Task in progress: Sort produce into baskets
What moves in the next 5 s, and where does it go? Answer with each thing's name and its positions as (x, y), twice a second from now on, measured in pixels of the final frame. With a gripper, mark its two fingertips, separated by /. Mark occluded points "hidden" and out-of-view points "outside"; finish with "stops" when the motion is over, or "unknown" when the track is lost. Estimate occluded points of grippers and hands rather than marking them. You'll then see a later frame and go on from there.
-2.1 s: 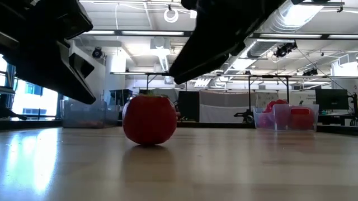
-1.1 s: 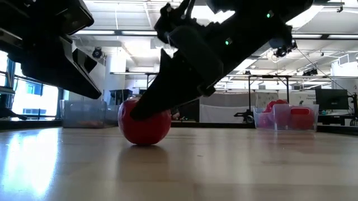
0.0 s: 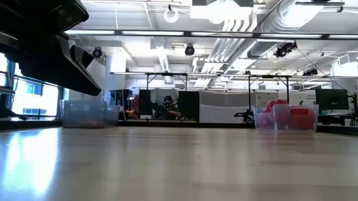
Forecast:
robot's left gripper: (98, 93)/(98, 93) (98, 93)/(98, 93) (98, 94)/(98, 94) (97, 94)/(97, 94) (96, 98)/(95, 98) (97, 100)/(97, 100) (126, 58)/(126, 58) (138, 35)/(138, 35) (145, 33)/(145, 33) (139, 32)/(139, 32) (107, 45)/(107, 45)
robot's right gripper: outside outside outside outside outside outside (266, 47)/(266, 47) (234, 51)/(234, 51) (248, 51)/(248, 51) (259, 52)/(259, 52) (269, 48)/(269, 48)

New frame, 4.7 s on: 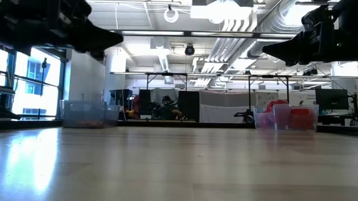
robot's left gripper: (125, 37)/(125, 37) (99, 47)/(99, 47) (93, 51)/(93, 51) stops
robot's right gripper: (262, 49)/(262, 49) (272, 45)/(272, 45) (274, 47)/(274, 47) (272, 59)/(272, 59) stops

